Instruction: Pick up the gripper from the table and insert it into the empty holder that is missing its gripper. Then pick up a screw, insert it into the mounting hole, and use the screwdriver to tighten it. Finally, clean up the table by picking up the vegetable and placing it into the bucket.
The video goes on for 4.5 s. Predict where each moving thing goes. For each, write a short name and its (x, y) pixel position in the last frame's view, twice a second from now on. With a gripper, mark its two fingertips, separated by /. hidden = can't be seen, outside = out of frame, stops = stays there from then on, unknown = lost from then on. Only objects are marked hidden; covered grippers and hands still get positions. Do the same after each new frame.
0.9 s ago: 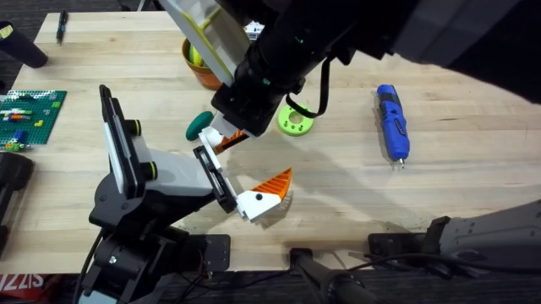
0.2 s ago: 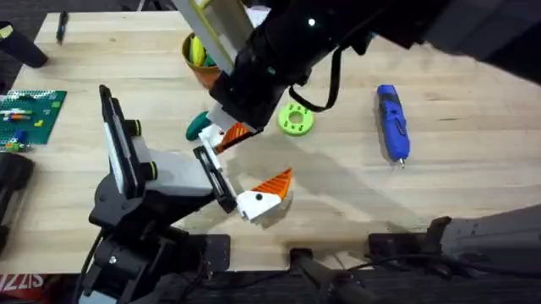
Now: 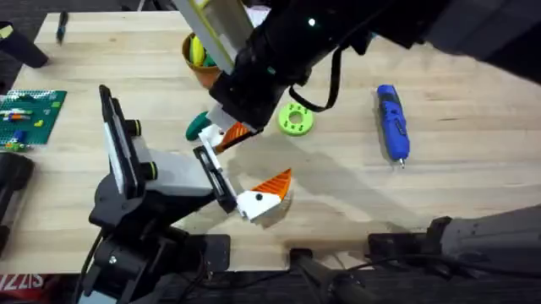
right gripper: (216, 128)/(223, 133) (215, 130)/(222, 133) (214, 131)/(221, 134) (213, 133)/(221, 135) (213, 133)/(220, 135) (211, 136)/(220, 137) (209, 140)/(222, 137) (199, 147)/(231, 131) (210, 138)/(250, 120) (274, 115)/(307, 102)

